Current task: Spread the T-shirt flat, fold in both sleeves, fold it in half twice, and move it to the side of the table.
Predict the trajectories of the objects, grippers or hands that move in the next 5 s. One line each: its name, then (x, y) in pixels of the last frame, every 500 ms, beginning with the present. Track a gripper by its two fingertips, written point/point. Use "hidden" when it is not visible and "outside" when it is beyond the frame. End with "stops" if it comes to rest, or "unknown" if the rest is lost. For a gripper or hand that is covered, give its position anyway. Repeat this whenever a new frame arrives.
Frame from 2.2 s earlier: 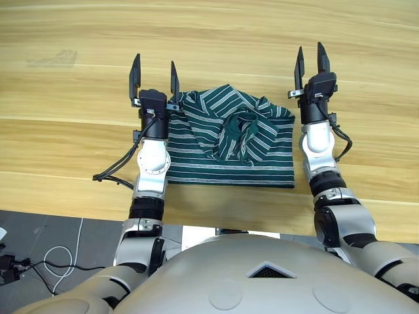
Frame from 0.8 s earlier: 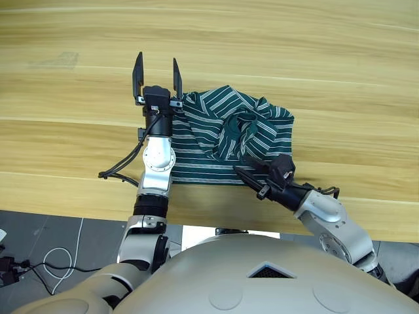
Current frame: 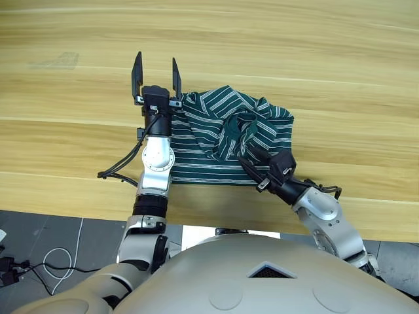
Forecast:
green striped T-shirt: (228, 139) (228, 139) (228, 139) (228, 139) (228, 138) (228, 138) (228, 136) (228, 135) (228, 134) (228, 132) (228, 130)
left gripper: (139, 51)/(174, 58) (141, 53)/(174, 60) (143, 54)/(175, 60) (143, 53)/(176, 60) (151, 58)/(184, 65) (190, 93)/(217, 103) (221, 122)/(245, 132) (223, 120)/(247, 129) (227, 124)/(239, 129) (209, 112)/(213, 114) (174, 85)/(178, 88)
right gripper: (238, 157)/(248, 145) (237, 154)/(247, 145) (245, 138)/(254, 132) (250, 134)/(254, 131) (259, 111)/(262, 109) (252, 101)/(255, 99) (245, 92)/(249, 90) (242, 85)/(245, 82) (242, 78)/(245, 72) (249, 74)/(253, 68) (259, 70)/(263, 65)

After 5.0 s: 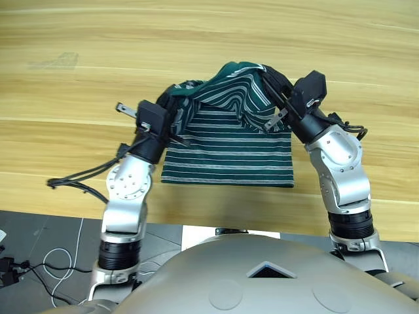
green striped T-shirt: (228, 130) (225, 132) (219, 77) (213, 22) (216, 41) (224, 110) (224, 127) (224, 127) (225, 127) (225, 127) (230, 128)
left gripper: (174, 85)/(178, 88) (166, 93)/(168, 96) outside outside outside (195, 156)/(195, 158) (211, 177)/(208, 190) (219, 133)/(224, 167) (210, 48)/(222, 92) (192, 59)/(205, 95) (171, 75)/(188, 106)
right gripper: (259, 70)/(263, 65) (270, 82)/(272, 77) outside outside outside (280, 152)/(280, 148) (266, 183)/(268, 168) (262, 131)/(266, 115) (255, 74)/(264, 60) (254, 90)/(262, 76) (272, 88)/(280, 75)

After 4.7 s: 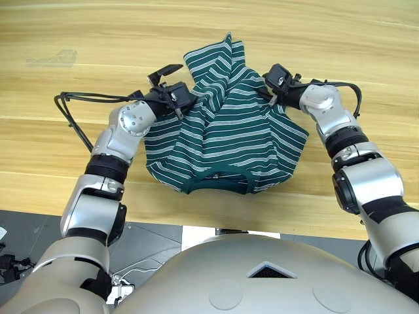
green striped T-shirt: (225, 127) (234, 130) (259, 136) (261, 120) (260, 120) (252, 122) (251, 123) (241, 125) stops
left gripper: (183, 65)/(198, 97) (163, 81)/(181, 111) (166, 107)/(183, 135) (172, 89)/(189, 121) (171, 85)/(189, 114) (155, 96)/(174, 123) (163, 106)/(181, 132) (135, 109)/(156, 135) (27, 62)/(82, 87) (89, 113)/(123, 114) (131, 146)/(147, 135)
right gripper: (255, 90)/(263, 76) (283, 87)/(292, 74) (288, 139)/(287, 122) (319, 75)/(331, 58) (293, 71)/(300, 58) (286, 72)/(292, 59) (283, 65)/(290, 55) (347, 30)/(366, 17) (349, 43)/(367, 29) (374, 16)/(393, 7) (376, 6)/(396, 0)

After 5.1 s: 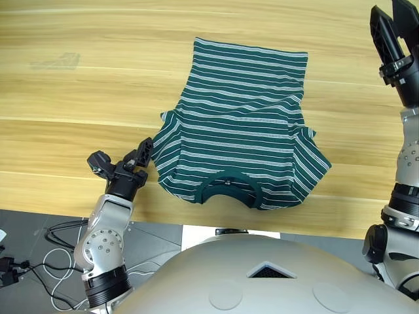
left gripper: (136, 150)/(150, 137) (140, 150)/(149, 141) (143, 149)/(148, 144) (155, 149)/(158, 147) (180, 148)/(183, 147) (192, 155)/(194, 154) (123, 103)/(144, 113) (0, 113)/(11, 97) (14, 110)/(28, 98) (28, 108)/(44, 99) (44, 107)/(63, 101)
right gripper: (375, 6)/(395, 0) (370, 10)/(390, 3) (366, 15)/(386, 6) (361, 20)/(380, 10) (355, 25)/(373, 15) (350, 33)/(368, 24) (348, 78)/(358, 73) (331, 175)/(335, 171) (328, 165)/(331, 161) (325, 154)/(327, 151) (310, 147)/(311, 144)

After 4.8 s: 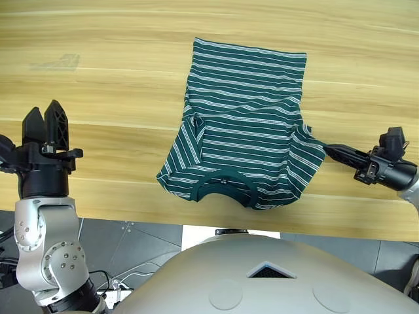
green striped T-shirt: (242, 126) (238, 124) (236, 124) (236, 124) (236, 124) (236, 124) (236, 124) (236, 124) (237, 124) (229, 123) (219, 123)
left gripper: (36, 107)/(54, 99) (57, 108)/(75, 102) (69, 112)/(87, 107) (84, 113)/(104, 119) (125, 142)/(132, 154) (156, 160)/(152, 172) (166, 160)/(161, 172) (169, 165)/(166, 172) (173, 170)/(171, 173) (166, 170)/(164, 172) (152, 170)/(151, 172)
right gripper: (323, 148)/(325, 145) (289, 145)/(291, 142) (266, 157)/(269, 152) (289, 138)/(297, 129) (305, 165)/(310, 155) (294, 196)/(295, 186) (287, 195)/(286, 184) (283, 196)/(281, 185) (281, 195)/(280, 188) (280, 187)/(279, 183) (286, 173)/(286, 168)

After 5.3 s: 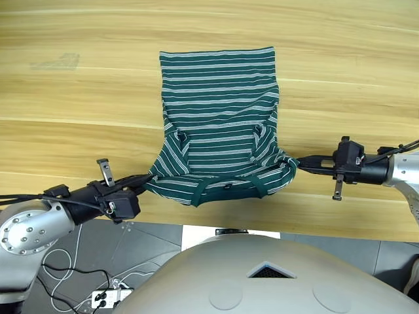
green striped T-shirt: (220, 127) (221, 125) (221, 124) (220, 121) (220, 120) (219, 120) (220, 119) (220, 118) (221, 117) (260, 107) (234, 135)
left gripper: (153, 176)/(152, 178) (141, 152)/(140, 156) (129, 128)/(128, 133) (148, 106)/(147, 110) (152, 98)/(158, 107) (137, 85)/(159, 106) (133, 73)/(164, 98) (133, 67)/(169, 91) (134, 61)/(173, 84) (121, 48)/(165, 74) (138, 35)/(185, 69)
right gripper: (297, 166)/(297, 160) (307, 135)/(307, 128) (317, 104)/(318, 96) (289, 92)/(289, 85) (270, 86)/(273, 78) (274, 77)/(285, 65) (270, 75)/(282, 62) (260, 79)/(270, 64) (250, 84)/(257, 67) (296, 92)/(305, 70) (268, 149)/(270, 133)

